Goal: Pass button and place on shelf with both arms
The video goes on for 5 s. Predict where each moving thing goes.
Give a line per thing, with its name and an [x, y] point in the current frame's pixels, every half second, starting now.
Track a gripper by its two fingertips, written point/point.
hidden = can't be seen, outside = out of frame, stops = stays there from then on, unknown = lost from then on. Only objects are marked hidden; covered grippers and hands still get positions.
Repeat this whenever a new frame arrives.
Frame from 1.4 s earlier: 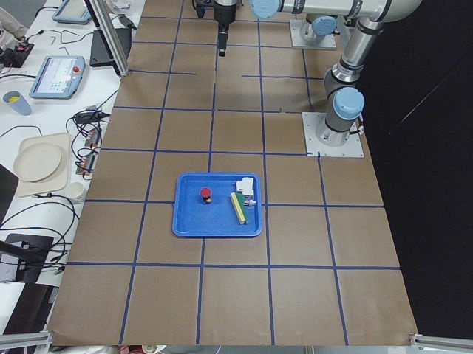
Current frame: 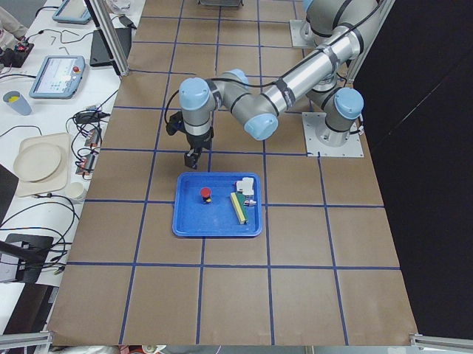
red push button: [205, 195] [205, 195] [205, 195] [207, 188] [210, 175] [213, 150] [216, 96] hidden hidden hidden hidden
robot's left gripper: [195, 169]/[207, 152] [192, 194]/[209, 180] [197, 199]/[215, 186] [200, 200]/[214, 190] [204, 195]/[212, 189] [211, 157]/[218, 150] [217, 93]/[221, 84] [223, 50]/[225, 39] [230, 33]/[231, 23] [234, 24]/[234, 14] [237, 19]/[237, 8]
robot's right gripper: outside outside outside outside outside outside outside outside outside outside outside/[234, 2]

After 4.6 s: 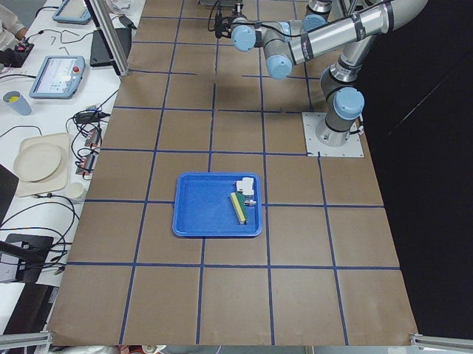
robot's left gripper: [235, 24]/[235, 14] [236, 18]/[236, 8] stops
robot's right gripper: outside outside/[234, 3] outside/[240, 4] outside/[243, 5] [227, 4]/[246, 8] [230, 7]/[250, 10] stops

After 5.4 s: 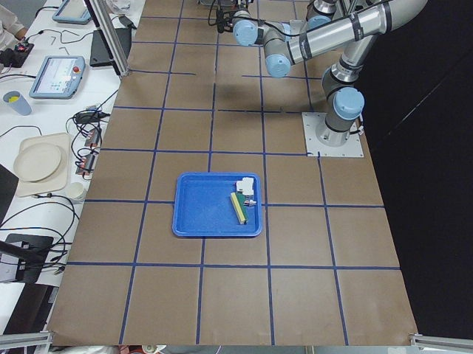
robot's left gripper: [237, 15]/[237, 5] [237, 15]/[236, 5] [237, 19]/[236, 1] [230, 27]/[228, 4] [213, 55]/[210, 32] [206, 59]/[200, 39] [211, 52]/[211, 36] [217, 57]/[219, 42] stops
robot's right gripper: [233, 9]/[246, 11] [235, 9]/[244, 11] [234, 8]/[243, 10] [230, 5]/[239, 6] outside outside outside outside outside outside outside

